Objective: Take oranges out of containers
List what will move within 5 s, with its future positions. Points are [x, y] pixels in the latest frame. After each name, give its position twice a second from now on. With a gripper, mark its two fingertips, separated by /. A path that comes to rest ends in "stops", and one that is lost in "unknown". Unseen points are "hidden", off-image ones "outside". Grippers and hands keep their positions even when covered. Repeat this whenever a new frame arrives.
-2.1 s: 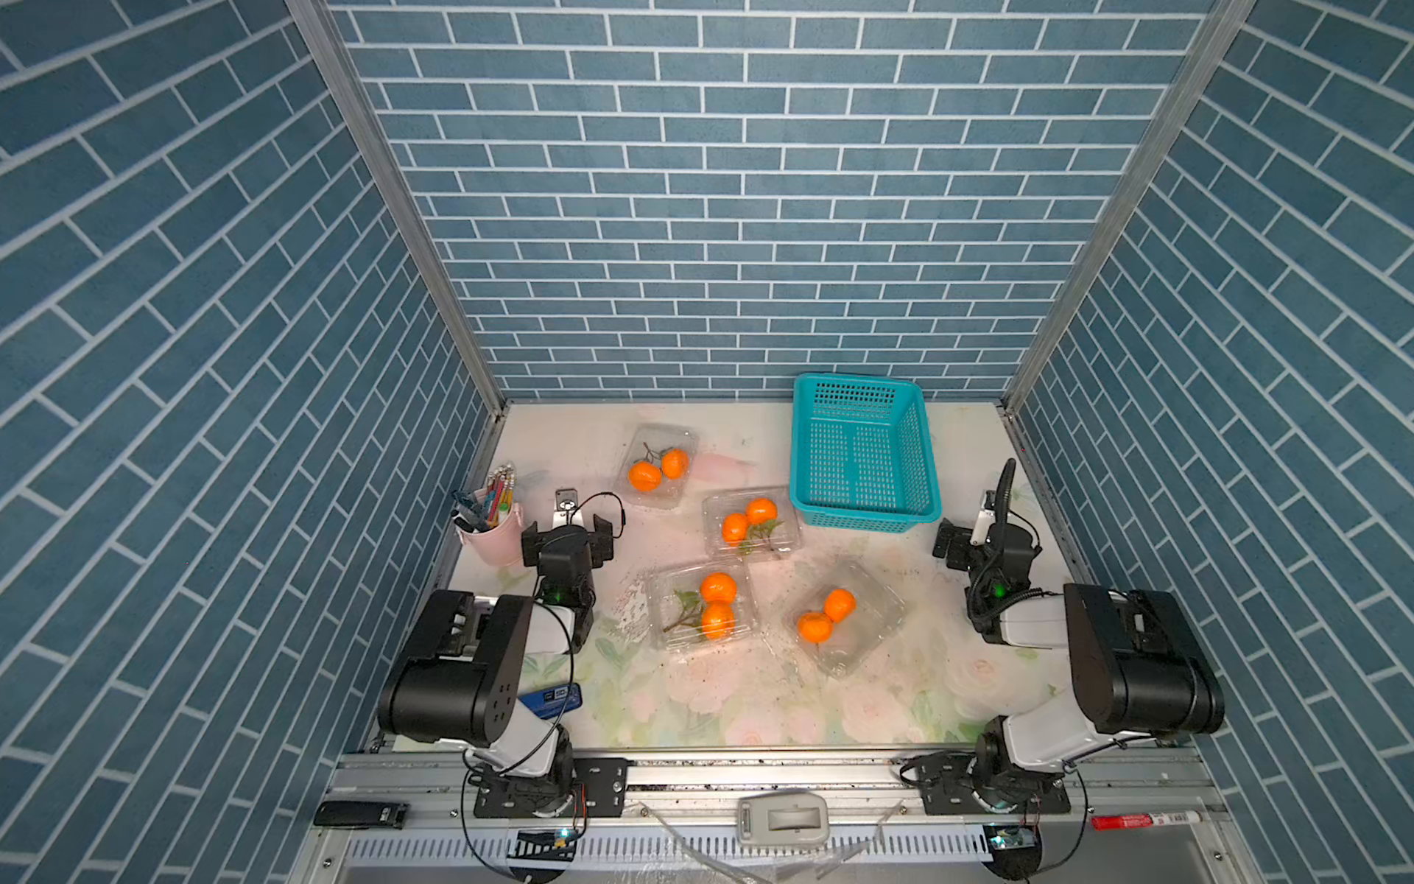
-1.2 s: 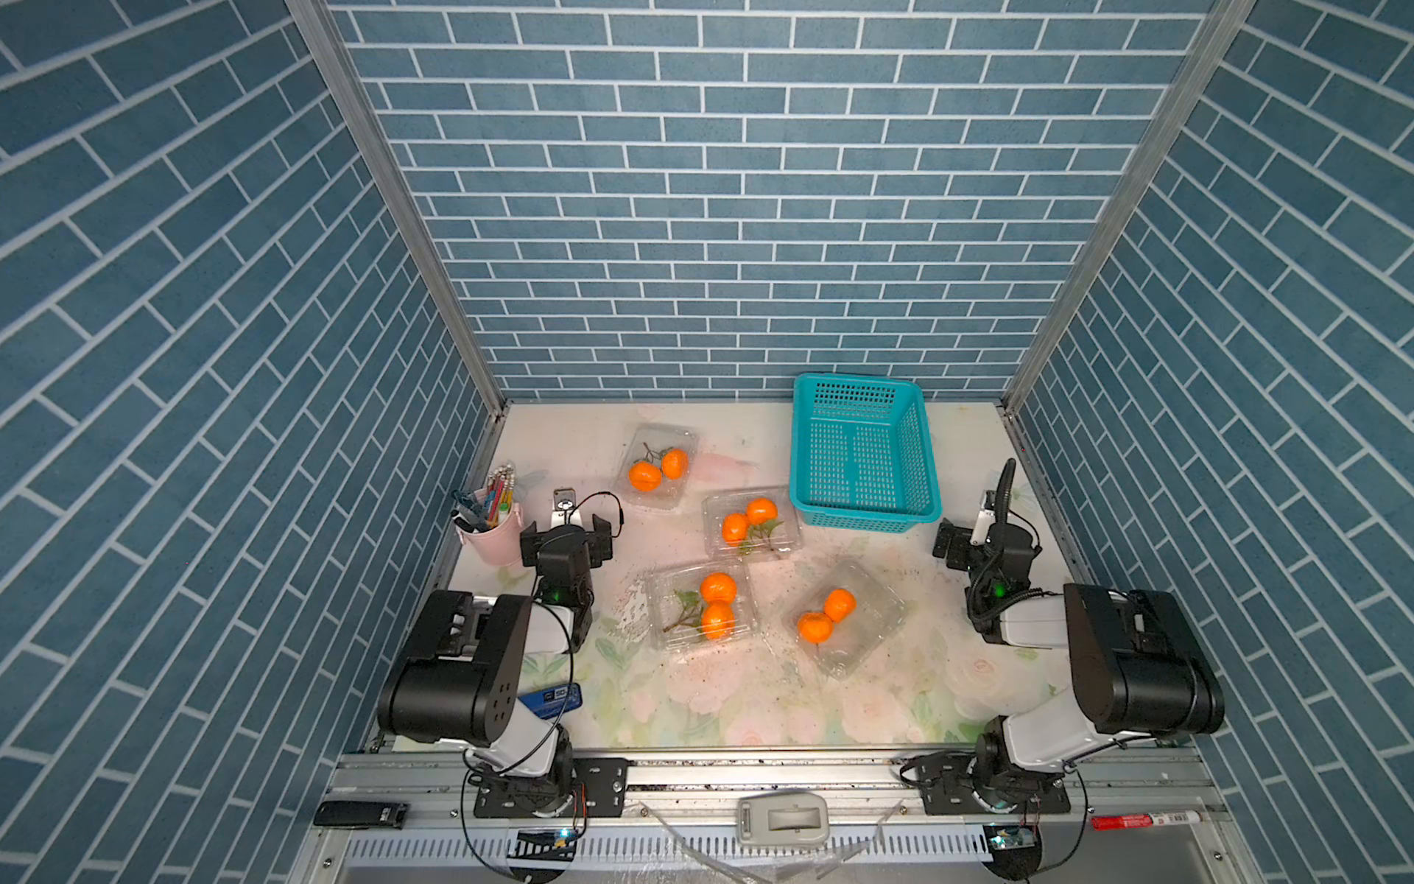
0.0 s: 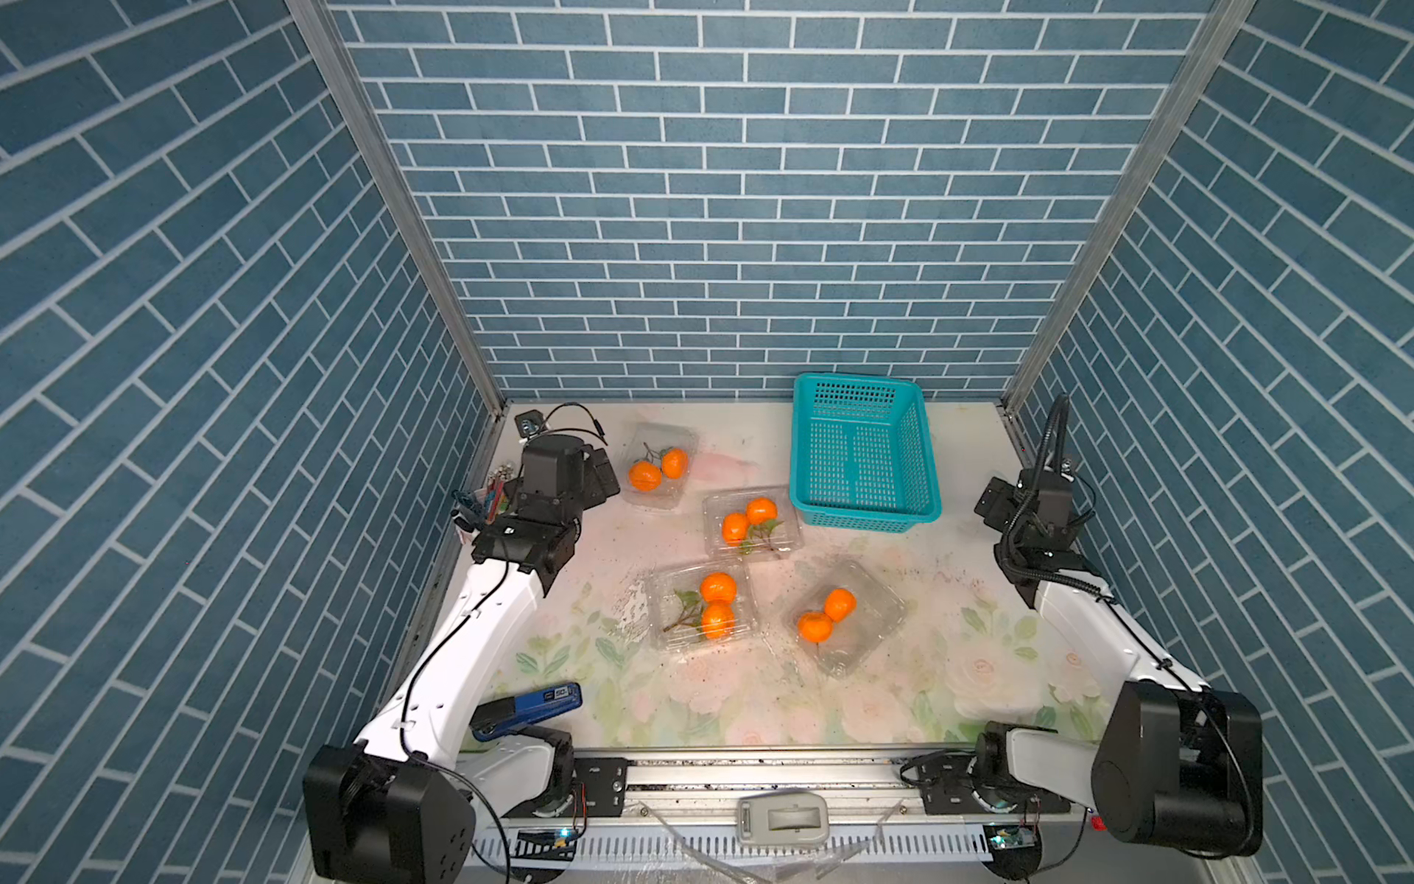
teal plastic basket: [864, 451] [864, 451] [866, 453] [887, 454] [961, 457] stops
pair of oranges with leaves: [749, 522] [749, 522] [749, 522] [749, 522] [749, 522] [749, 522] [749, 522] [749, 522] [749, 522] [757, 512] [769, 501]
robot's left gripper: [536, 480]/[596, 459] [676, 501]/[726, 483] [697, 510]/[742, 489] [697, 509]/[740, 487] [716, 513]/[759, 492] [729, 511]/[773, 491] [708, 513]/[758, 497] [675, 518]/[721, 496] [692, 528]/[735, 504] [710, 520]/[752, 497] [733, 469]/[774, 449]
robot's right gripper: [1000, 489]/[1055, 515] [873, 450]/[916, 462] [787, 442]/[823, 445] [799, 466]/[813, 464] [893, 472]/[899, 471] [910, 472]/[916, 470] [901, 473]/[921, 468] [860, 432]/[910, 434] [787, 510]/[823, 517] [773, 511]/[801, 520] [793, 492]/[823, 508]

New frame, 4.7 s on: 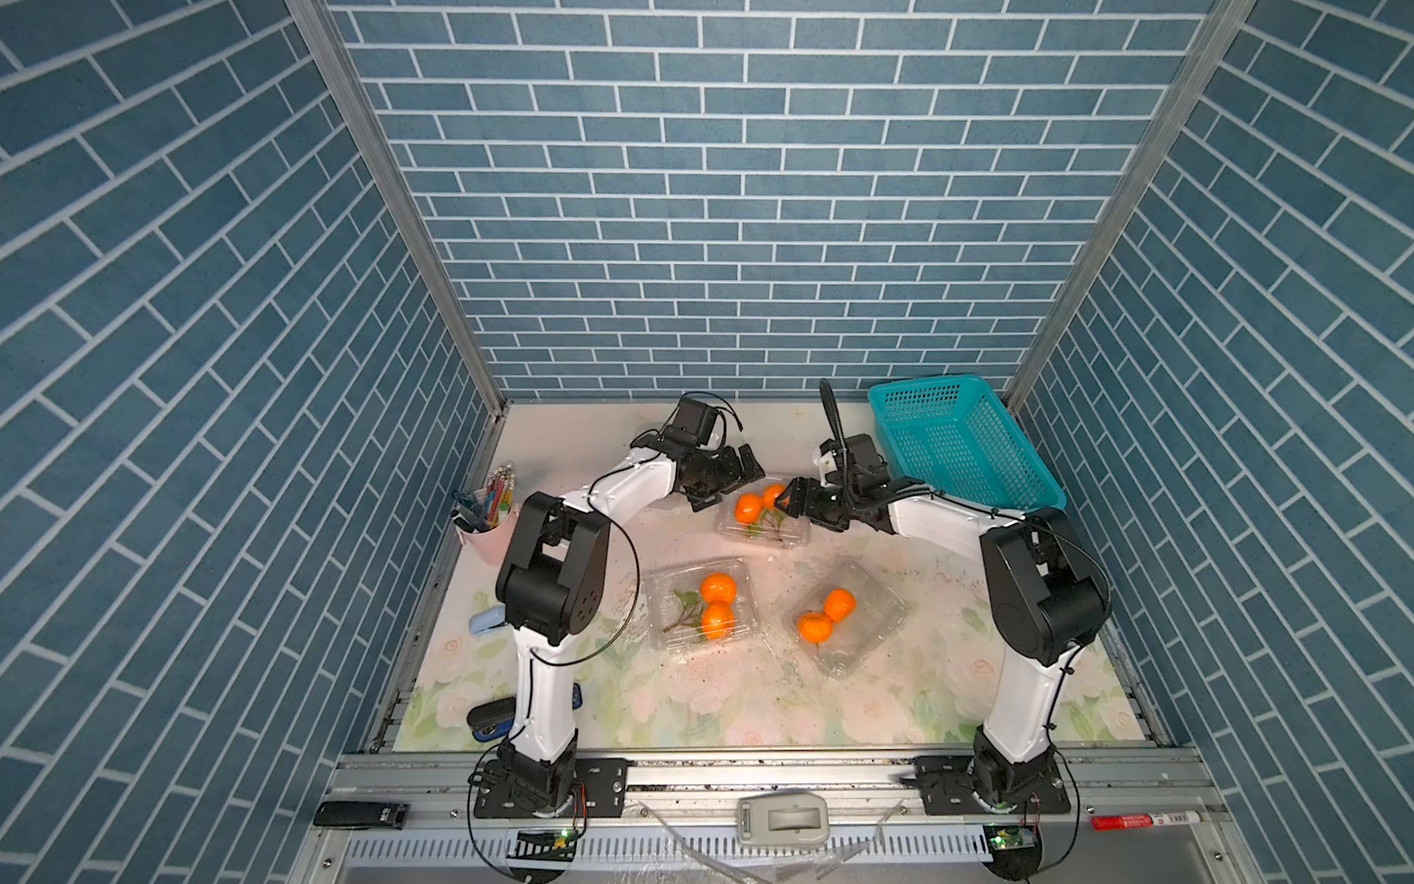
clear clamshell container: [764, 511] [774, 503] [778, 499] [778, 498] [778, 497] [774, 496] [771, 493] [774, 488] [770, 490] [763, 490] [758, 476]
pair of oranges with leaves: [762, 506] [773, 498] [778, 495] [778, 492] [778, 491] [774, 491] [771, 488] [772, 484] [769, 486] [763, 486] [758, 472]
robot's left gripper: [723, 498]/[764, 475] [725, 479]/[768, 462] [727, 490]/[769, 477] [732, 486]/[772, 470] [729, 486]/[769, 470] [730, 484]/[768, 465] [728, 483]/[765, 463] [730, 487]/[766, 464] [728, 483]/[762, 459] [720, 477]/[753, 451] [706, 464]/[740, 436]
robot's right gripper: [775, 504]/[803, 514] [807, 493]/[838, 510] [803, 484]/[827, 502] [801, 476]/[819, 495] [805, 481]/[825, 500] [797, 484]/[818, 503] [796, 474]/[813, 495] [799, 458]/[809, 483] [791, 466]/[798, 487] [792, 476]/[794, 488] [795, 463]/[795, 473]

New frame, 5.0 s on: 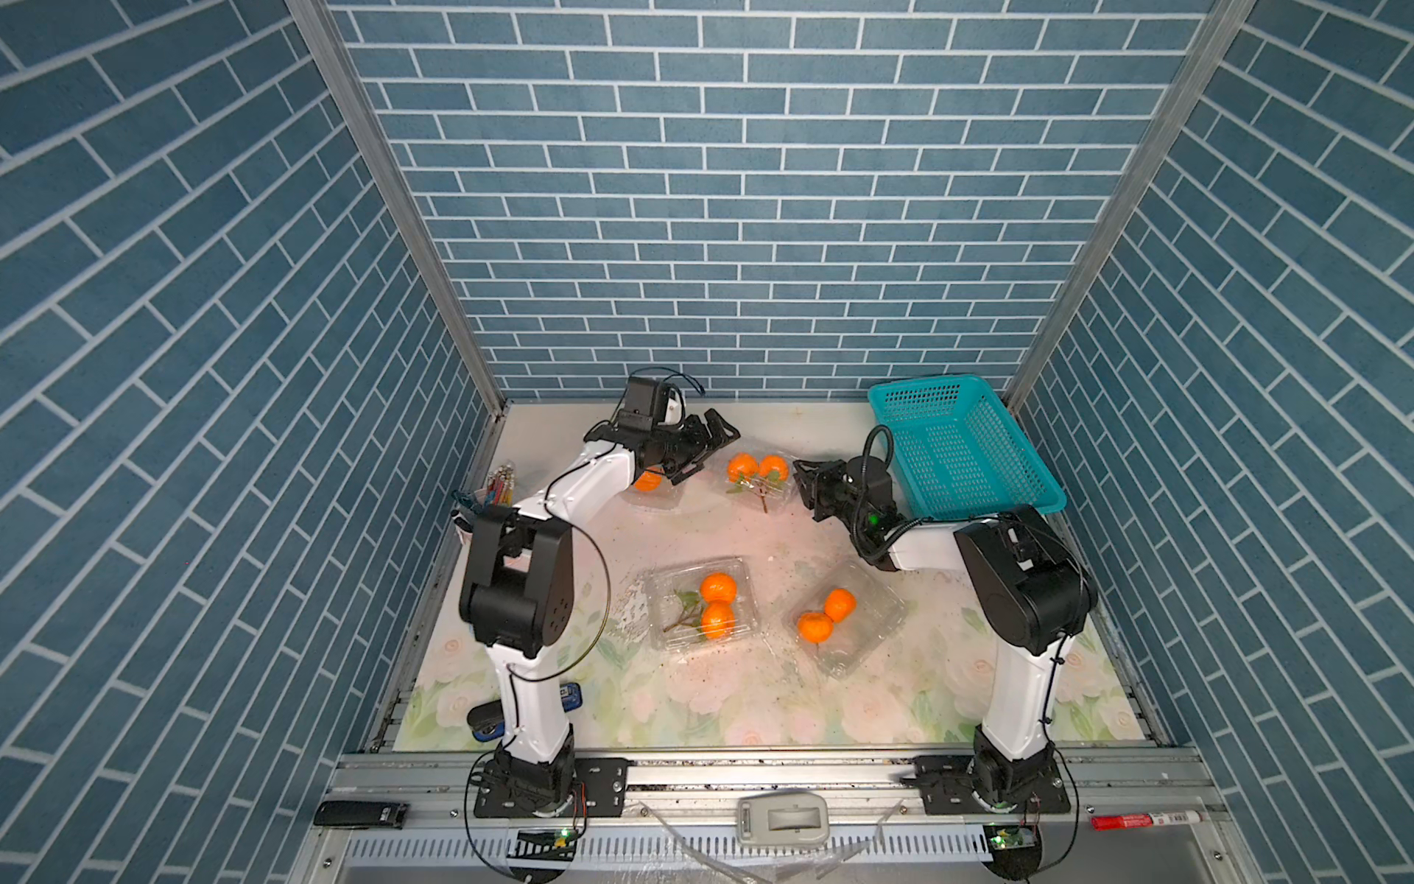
robot's left gripper: [705, 463]/[739, 435] [711, 501]/[740, 467] [719, 505]/[739, 472] [726, 505]/[741, 476] [725, 501]/[738, 472] [725, 500]/[738, 470] [725, 501]/[738, 471] [724, 503]/[736, 474] [722, 505]/[735, 476] [725, 508]/[738, 479] [738, 515]/[753, 487]
robot's right gripper: [796, 462]/[795, 473] [796, 453]/[794, 463] [794, 452]/[793, 461] [791, 445]/[790, 453] [785, 449]/[784, 456] [782, 454]/[781, 461] [777, 457]/[776, 464] [766, 458]/[765, 467] [760, 459]/[759, 469] [764, 468]/[762, 477] [755, 461]/[753, 471]

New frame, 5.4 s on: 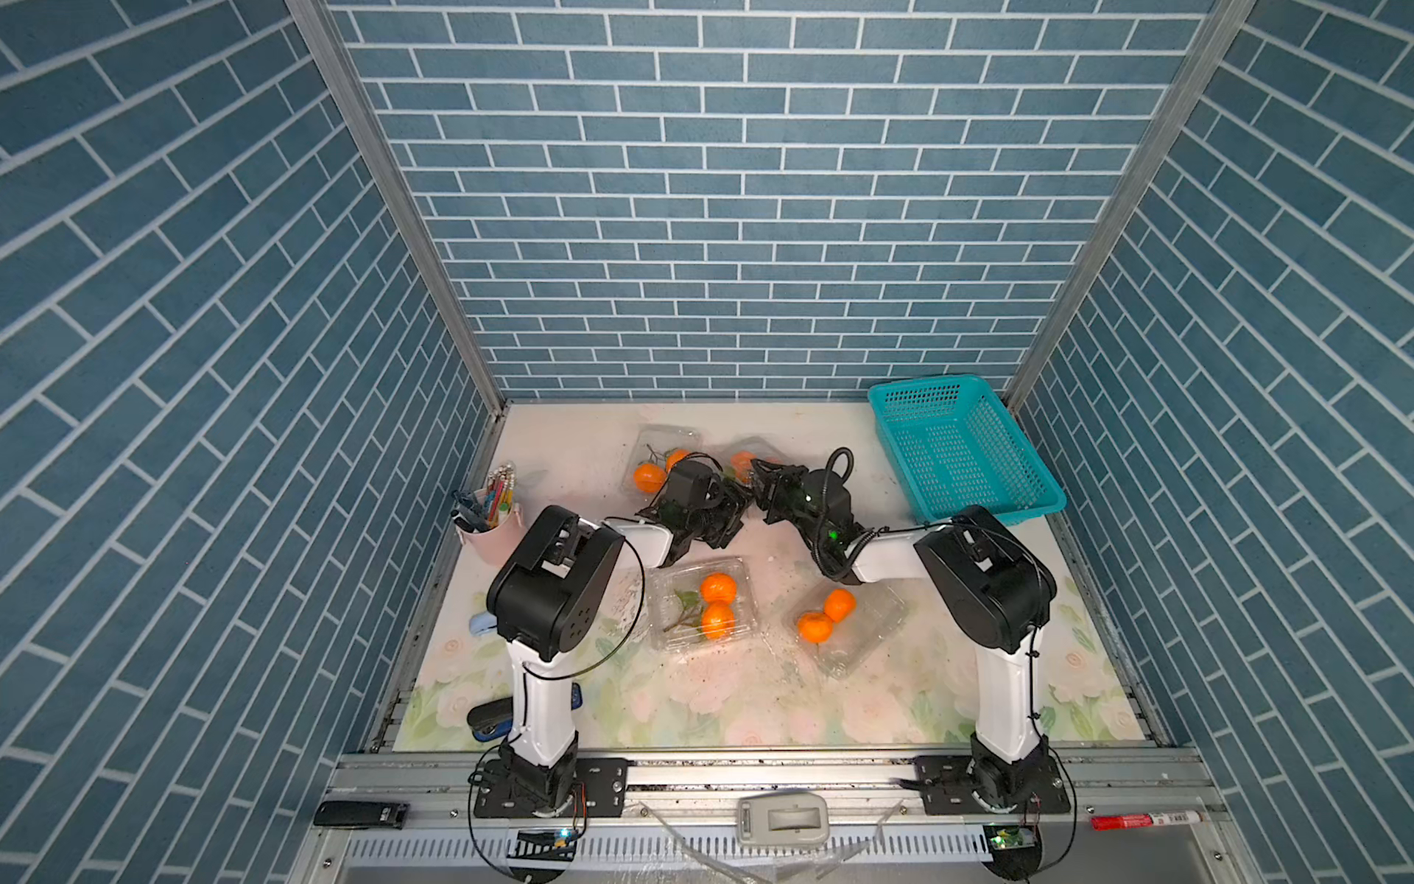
pair of oranges with leaves: [753, 469] [747, 469] [743, 473] [740, 477] [740, 477] [740, 477] [738, 477] [738, 476] [736, 474] [735, 462] [748, 431]
robot's left gripper: [742, 521]/[757, 493] [735, 530]/[751, 505] [732, 536]/[749, 512] [720, 530]/[742, 501] [691, 482]/[724, 448] [696, 495]/[723, 459] [699, 496]/[721, 458] [692, 506]/[714, 468] [689, 514]/[710, 475] [688, 513]/[709, 473] [692, 505]/[717, 465]
robot's right gripper: [755, 459]/[752, 470] [760, 455]/[757, 464] [759, 444]/[756, 452] [785, 422]/[778, 447] [776, 412]/[787, 444] [738, 481]/[761, 487] [732, 493]/[752, 496] [727, 498]/[745, 501] [731, 502]/[734, 503] [732, 494]/[733, 494] [743, 464]/[743, 464]

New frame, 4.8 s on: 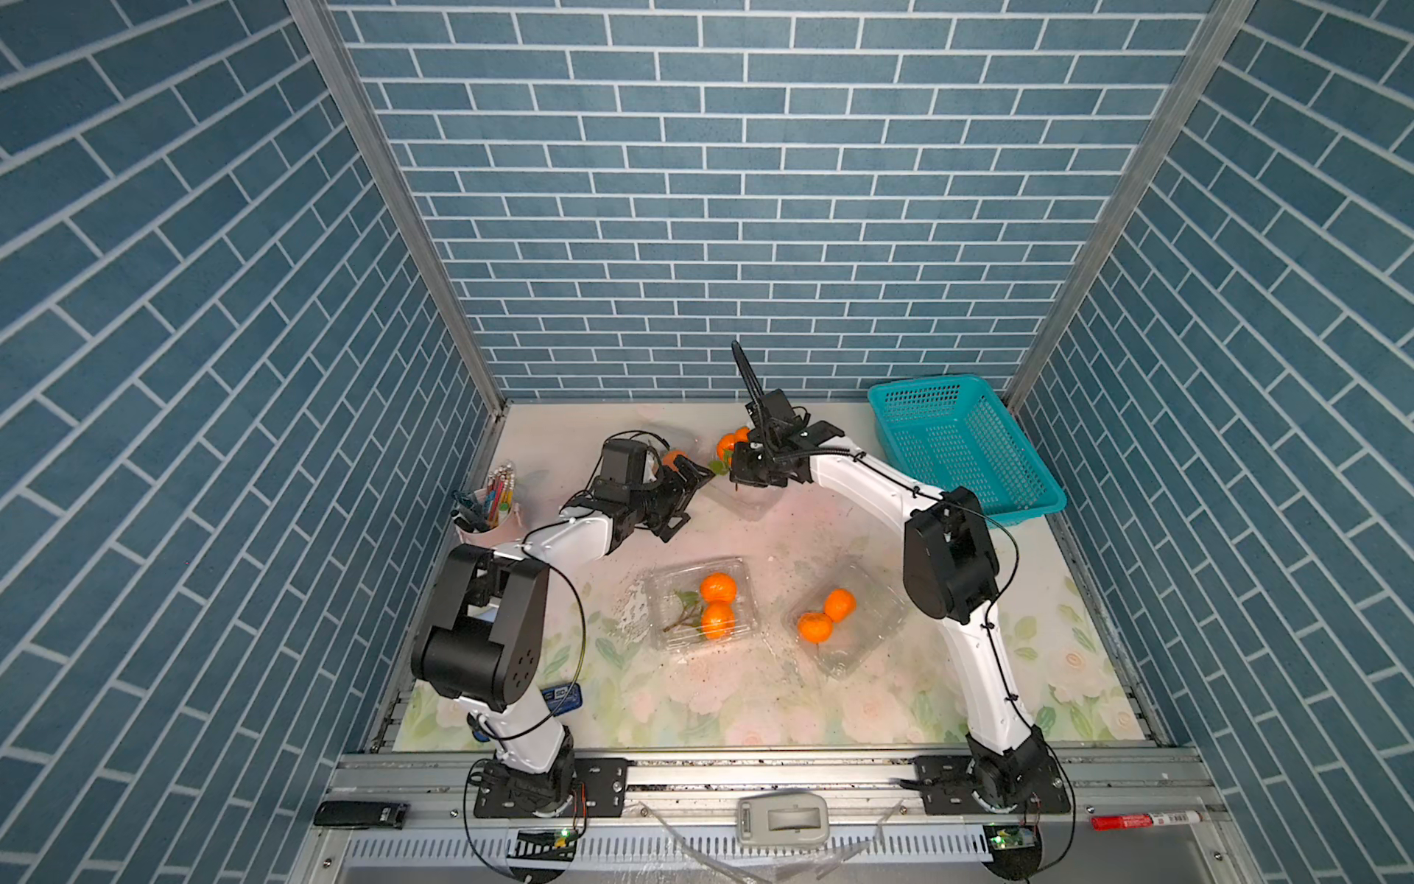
pair of oranges with leaves: [738, 446] [763, 407] [846, 354] [961, 389] [963, 411] [952, 429] [952, 438] [952, 440] hidden [952, 440] [952, 440]
robot's left gripper: [690, 514]/[713, 474] [703, 486]/[730, 447] [743, 462]/[781, 427] [787, 442]/[829, 411] [828, 447]/[871, 419] [823, 456]/[867, 428] [756, 442]/[804, 415] [698, 480]/[747, 454] [691, 492]/[735, 465] [705, 499]/[744, 473] [706, 492]/[741, 465]
robot's right gripper: [736, 474]/[737, 474] [759, 439]/[760, 439] [835, 383]/[836, 384] [941, 412]/[941, 413] [948, 426]/[948, 427] [941, 441]/[942, 443] [939, 415]/[959, 438] [894, 387]/[929, 413] [806, 446]/[845, 462] [789, 473]/[820, 486] [778, 468]/[805, 485]

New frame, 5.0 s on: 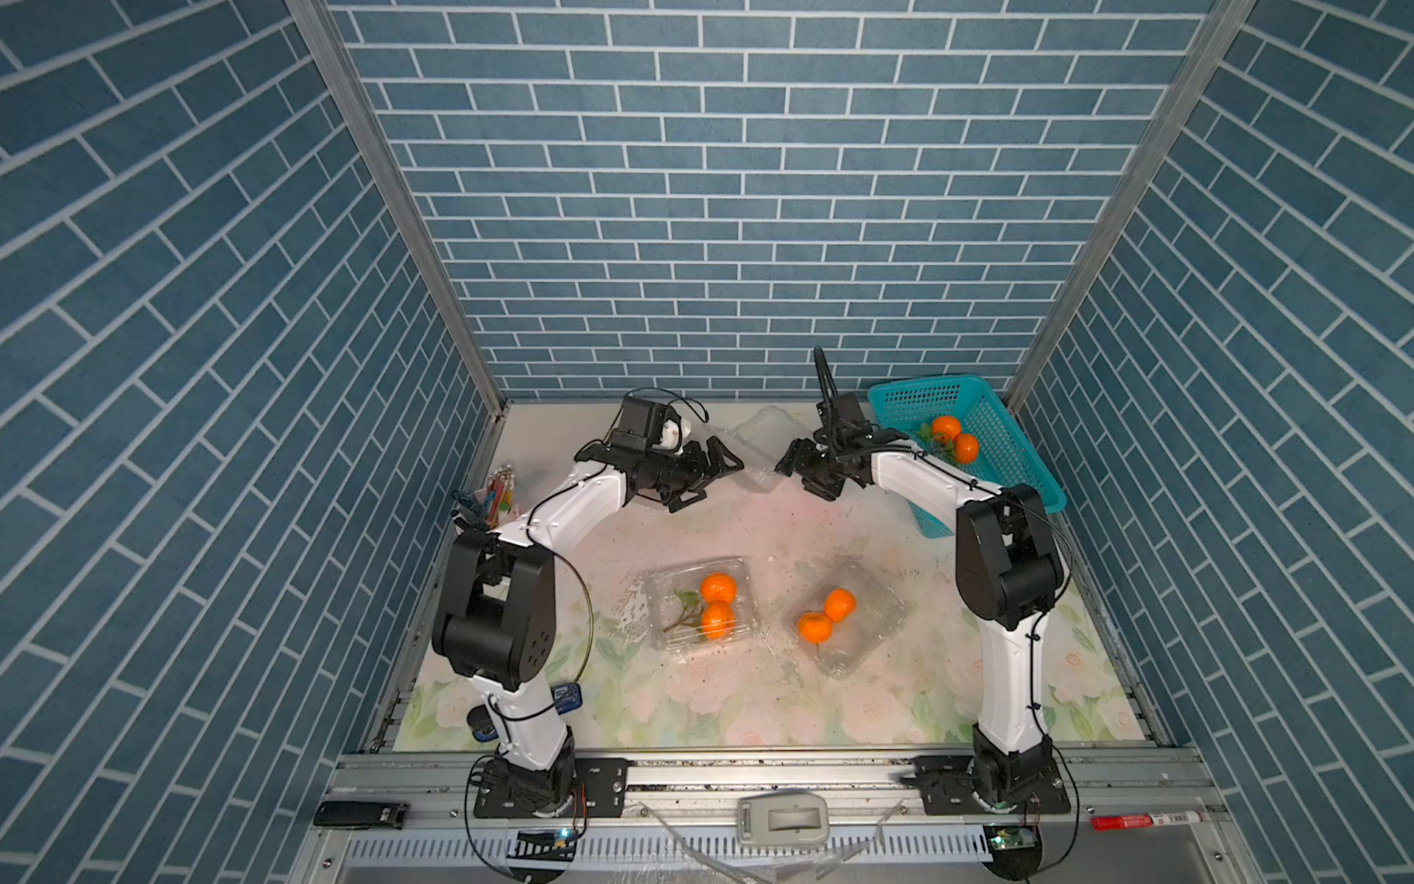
clear clamshell container: [769, 449] [764, 449] [760, 451] [758, 462] [758, 470] [760, 466] [768, 453] [777, 441] [791, 434] [808, 439] [813, 444]
robot's left gripper: [706, 492]/[741, 465] [709, 492]/[740, 463] [710, 491]/[739, 461] [712, 495]/[740, 464] [713, 496]/[741, 465] [715, 497]/[742, 466] stops
robot's right gripper: [778, 468]/[805, 485] [767, 438]/[789, 459] [758, 462]/[776, 478] [775, 486]/[786, 492] [788, 483]/[800, 488] [772, 487]/[790, 498] [770, 504]/[779, 510] [788, 501]/[789, 501] [839, 433]/[840, 433] [847, 448]/[848, 448] [842, 435]/[860, 433]

